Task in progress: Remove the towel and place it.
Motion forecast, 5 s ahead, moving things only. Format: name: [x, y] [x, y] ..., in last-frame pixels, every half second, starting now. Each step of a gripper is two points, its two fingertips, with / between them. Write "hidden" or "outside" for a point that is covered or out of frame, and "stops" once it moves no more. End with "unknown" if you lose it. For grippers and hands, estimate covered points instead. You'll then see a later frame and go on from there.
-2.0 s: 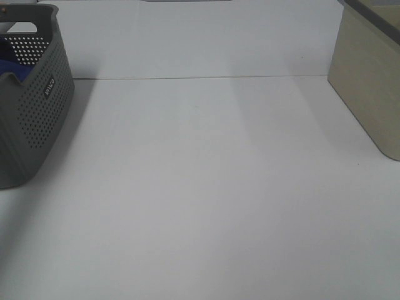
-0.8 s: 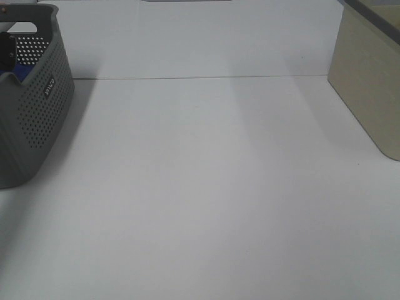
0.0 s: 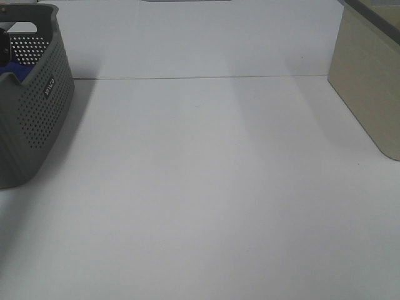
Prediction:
blue towel: [10, 66] [10, 65] [10, 64] [9, 62] [24, 37] [78, 30] [117, 42] [130, 52] [131, 50] stops
right gripper: outside outside outside outside outside [295, 134]/[309, 81] [271, 93]/[281, 53] [239, 67]/[246, 38] [212, 82]/[220, 54] [202, 88]/[208, 67] [210, 84]/[212, 78]

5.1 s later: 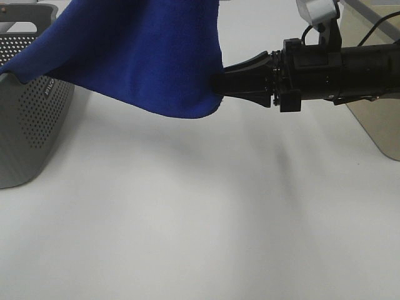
blue towel: [134, 50] [134, 50] [133, 50] [136, 50] [138, 50] [142, 49] [174, 35] [226, 62] [235, 59] [223, 55] [211, 51]
right gripper: [211, 84]/[212, 79] [200, 91]/[208, 74] [189, 99]/[203, 69] [189, 95]/[196, 81] [198, 93]/[200, 89] [219, 93]/[219, 88] outside outside outside outside outside

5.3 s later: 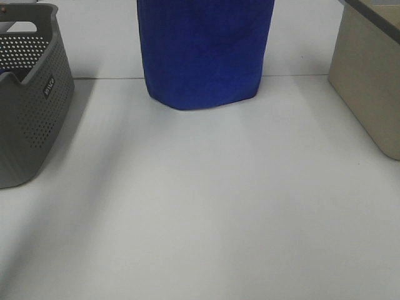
blue towel: [204, 49] [208, 48] [213, 46] [211, 48] [213, 50] [215, 51] [222, 69] [219, 109] [213, 158] [207, 206] [207, 217]

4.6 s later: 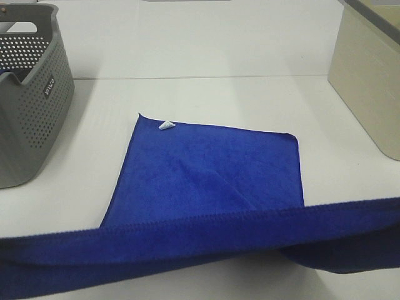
left gripper: outside outside outside outside outside outside outside outside outside [97, 168]/[143, 187] [91, 123]/[132, 132]
right gripper: outside outside outside outside outside outside outside outside outside [304, 182]/[337, 190] [305, 110]/[335, 121]

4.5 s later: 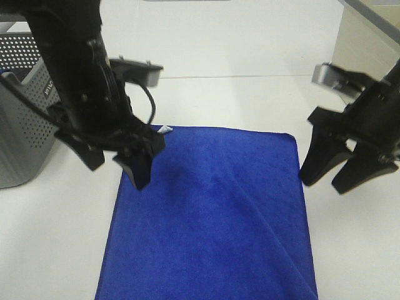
blue towel: [209, 220] [209, 220] [209, 220] [209, 220] [209, 220] [209, 220] [209, 220] [210, 220] [211, 220] [212, 213] [212, 200]
left gripper: [97, 168]/[143, 187] [90, 120]/[131, 128] [102, 121]/[140, 127] [110, 127]/[146, 132] [115, 133]/[151, 138] [117, 135]/[153, 139] [131, 134]/[167, 138] [149, 135]/[177, 140] [158, 141]/[164, 142] [153, 124]/[158, 124] [152, 96]/[157, 95]
right gripper: [304, 182]/[337, 190] [306, 105]/[335, 116] [307, 110]/[341, 118] [299, 125]/[335, 131] [286, 143]/[321, 148] [284, 145]/[319, 151] [277, 145]/[312, 149] [272, 144]/[299, 146] [282, 144]/[288, 145] [283, 121]/[287, 121] [279, 89]/[283, 89]

